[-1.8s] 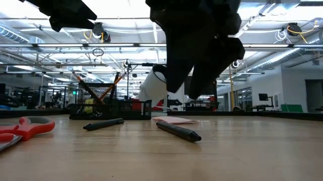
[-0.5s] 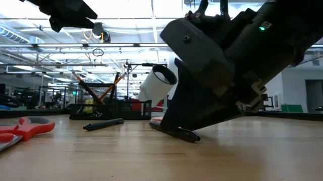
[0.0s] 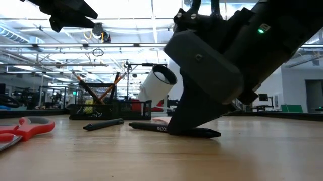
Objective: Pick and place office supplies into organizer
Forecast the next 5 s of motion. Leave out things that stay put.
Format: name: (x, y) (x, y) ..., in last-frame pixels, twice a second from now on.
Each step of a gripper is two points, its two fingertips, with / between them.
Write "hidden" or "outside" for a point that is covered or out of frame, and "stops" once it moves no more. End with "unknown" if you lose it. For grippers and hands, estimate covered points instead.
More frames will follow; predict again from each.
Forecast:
black pen: (175, 130) (166, 129) (169, 127) (148, 81) (136, 51) (126, 24) (120, 10) (120, 14) (116, 24) (105, 35) (98, 47)
robot's left gripper: (96, 26)/(98, 17) (96, 26)/(98, 16) (96, 26)/(98, 16) (100, 21)/(102, 9) (104, 2)/outside (111, 12)/outside (111, 12)/outside (111, 3)/outside (110, 10)/(110, 6) (101, 21)/(101, 19) (93, 40)/(94, 39)
robot's right gripper: (201, 171)/(206, 164) (197, 172)/(198, 170) (172, 130)/(173, 129) (152, 87)/(154, 88) (146, 32)/(147, 34) (128, 23)/(129, 25) (123, 10)/(125, 13) (120, 8)/(121, 10) (109, 17)/(117, 23) (150, 20)/(157, 25) (158, 22)/(164, 26)

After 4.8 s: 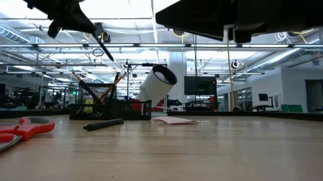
black pen: (98, 40) (97, 57) (97, 74) (102, 88) (106, 93) stops
pink sticky note pad: (175, 120) (175, 120) (175, 120) (175, 120) (175, 120) (175, 120) (175, 120) (175, 120) (175, 120) (172, 121) (165, 115)
robot's left gripper: (95, 31)/(96, 30) (92, 46)/(93, 46) (100, 63)/(101, 62) (103, 77)/(106, 76) (102, 65)/(109, 62) (105, 43)/(110, 36) (104, 28)/(108, 19) (103, 27)/(106, 19) (98, 21)/(101, 11) (94, 13)/(95, 0) (92, 8)/outside
robot's right gripper: (159, 20)/(166, 24) (157, 23)/(164, 27) (155, 24)/(162, 29) (155, 25)/(162, 30) (155, 25)/(162, 30) (172, 50)/(178, 44) (204, 89)/(201, 82) (202, 109)/(196, 101) (197, 123)/(190, 114) (190, 130)/(184, 122) (172, 117)/(172, 117)

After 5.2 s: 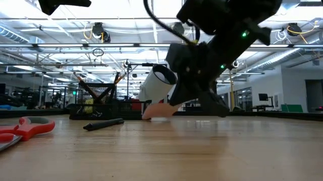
pink sticky note pad: (161, 111) (147, 96) (134, 82) (135, 94) (134, 98) (133, 105) (132, 116) stops
robot's left gripper: (92, 7)/outside (93, 6)/outside (92, 6)/outside (90, 4)/outside (90, 4)/outside (87, 3)/outside (87, 4)/outside (90, 15)/(86, 5) (87, 22)/(82, 12) (90, 15)/(80, 7) (91, 18)/(81, 11)
robot's right gripper: (170, 106)/(170, 106) (155, 63)/(155, 63) (145, 70)/(145, 70) (140, 89)/(140, 89) (138, 89)/(138, 89) (138, 94)/(138, 90) (131, 85)/(133, 77) (120, 74)/(127, 69) (154, 69)/(152, 72) outside outside/(251, 7)

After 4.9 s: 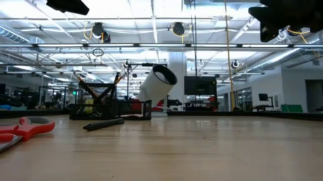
red-handled scissors: (14, 135) (14, 135) (14, 135) (14, 135) (14, 135) (14, 135) (14, 135) (16, 135) (18, 135) (21, 135) (63, 132)
robot's left gripper: (91, 16)/(81, 9) (83, 38)/(68, 40) (74, 43)/(51, 45) (68, 81)/(46, 84) (66, 75)/(40, 79) (87, 63)/(66, 64) (55, 88)/(19, 90) (44, 103)/(8, 107) (50, 121)/(15, 128) (53, 126)/(22, 134) (58, 124)/(53, 125)
robot's right gripper: outside/(249, 9) (255, 4)/(252, 11) (253, 8)/(251, 15) stops

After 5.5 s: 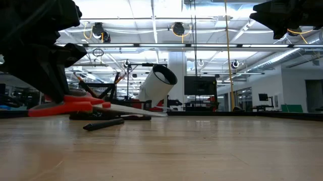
red-handled scissors: (89, 106) (81, 104) (79, 74) (79, 57) (84, 57) (93, 42) (89, 44) (72, 50) (68, 50) (69, 60) (74, 65)
robot's left gripper: (69, 99)/(68, 100) (63, 95)/(62, 96) (53, 73)/(52, 74) (65, 45)/(64, 45) (69, 51)/(69, 51) (76, 33)/(75, 32) (73, 36)/(73, 36) (55, 44)/(55, 43) (46, 40)/(47, 39) (51, 50)/(52, 50) (55, 58)/(55, 58)

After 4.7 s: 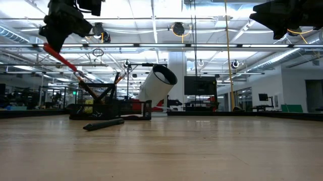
red-handled scissors: (70, 65) (77, 65) (80, 65) (82, 68) (81, 75) (79, 80) stops
robot's left gripper: (53, 54)/(54, 54) (56, 56)/(57, 56) (63, 53)/(64, 53) (64, 58)/(65, 58) (64, 60)/(66, 58) (61, 51)/(64, 47) (83, 24)/(86, 19) (71, 46)/(71, 46) (60, 77)/(60, 77) (55, 89)/(55, 89) (61, 83)/(61, 83)

